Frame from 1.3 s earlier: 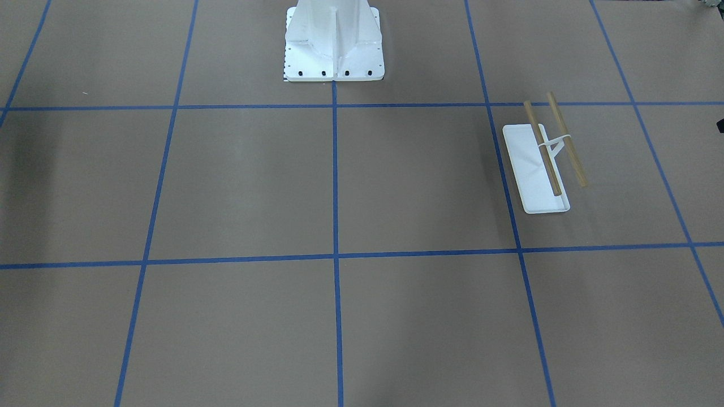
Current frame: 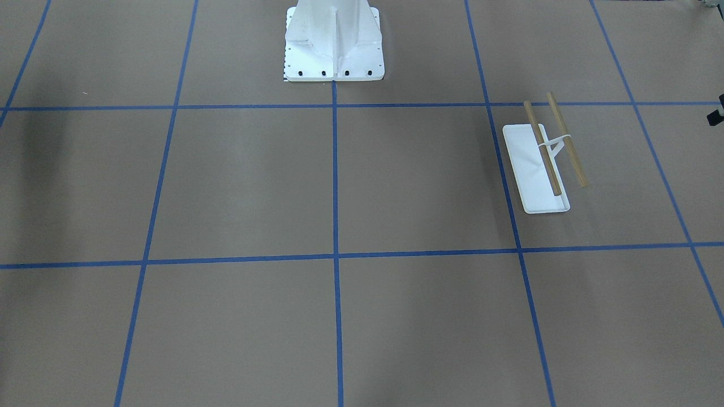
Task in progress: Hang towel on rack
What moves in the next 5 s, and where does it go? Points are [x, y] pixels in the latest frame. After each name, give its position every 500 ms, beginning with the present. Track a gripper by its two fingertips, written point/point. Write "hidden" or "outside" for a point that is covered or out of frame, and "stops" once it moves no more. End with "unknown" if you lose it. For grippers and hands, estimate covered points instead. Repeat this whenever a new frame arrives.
robot's left gripper: outside/[709, 122] outside/[709, 123] outside/[709, 117] outside/[709, 110] outside/[710, 107] outside/[709, 104] outside/[709, 101] outside/[706, 94] outside/[706, 92] outside/[705, 91] outside/[701, 87]

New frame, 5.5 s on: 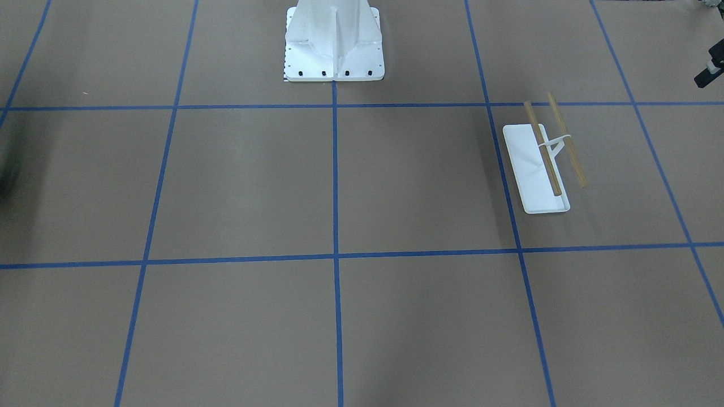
blue towel: hidden [86, 246] [142, 237] [209, 226] [275, 215] [305, 221] [334, 228] [353, 231] [355, 228] [357, 226] [359, 222]
robot's left gripper: outside/[698, 85] [701, 103]/[665, 97] [586, 137]/[553, 135] [493, 160]/[462, 164] [436, 158]/[415, 166] [413, 162]/[401, 174] [409, 170]/[405, 185] [403, 183]/[406, 198] [411, 206]/[423, 221] [412, 214]/[427, 229] [406, 213]/[420, 227]
robot's right gripper: outside [17, 234]/[16, 234] [140, 228]/[139, 228] [201, 208]/[200, 208] [244, 197]/[243, 197] [293, 208]/[293, 208] [317, 208]/[316, 207] [330, 206]/[330, 205] [333, 203]/[334, 201] [335, 200]/[335, 199] [341, 191]/[341, 190]

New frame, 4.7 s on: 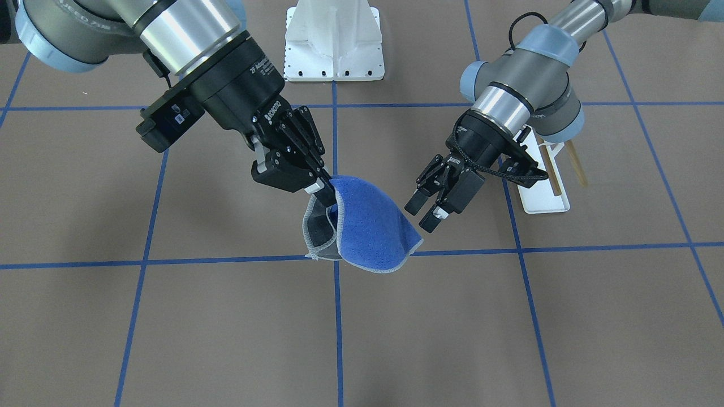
blue towel: [359, 225] [360, 218] [361, 212] [382, 202] [432, 188] [482, 174] [520, 161] [548, 149] [556, 145] stops
robot's left gripper: [409, 213]/[424, 228] [405, 214]/[420, 229] [411, 226]/[414, 229] [411, 224]/[411, 225] [427, 216]/[427, 216] [480, 181]/[479, 181] [557, 141]/[557, 141] [587, 141]/[587, 141] [602, 141]/[602, 140] [609, 145]/[609, 145] [611, 147]/[611, 147]
robot's right gripper: [336, 198]/[336, 197] [346, 186]/[347, 185] [344, 186]/[344, 185] [315, 197]/[320, 176] [252, 201]/[260, 170] [220, 206]/[221, 182] [207, 214]/[203, 192] [204, 216]/[199, 195] stops

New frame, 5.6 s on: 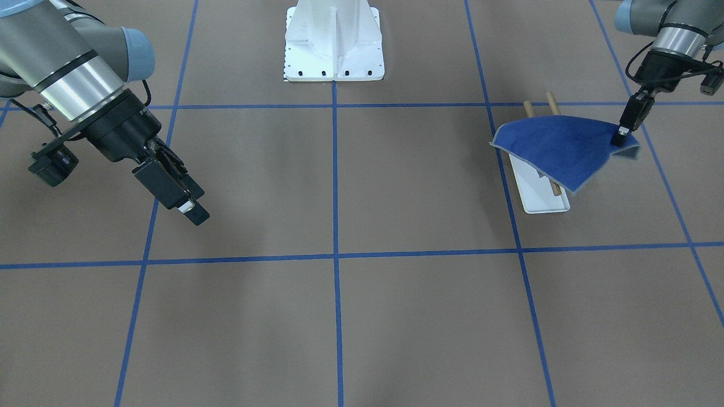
blue towel: [562, 148] [555, 149] [547, 150] stops
robot's left gripper: [614, 148]/[613, 147] [624, 148]/[619, 146] [633, 150]/[625, 146] [685, 160]/[656, 156] outside/[721, 156] outside outside outside outside outside outside
robot's right gripper: [202, 218]/[197, 197] [204, 222]/[199, 200] [191, 227]/[184, 207] [103, 238]/[86, 221] outside outside outside outside outside outside outside

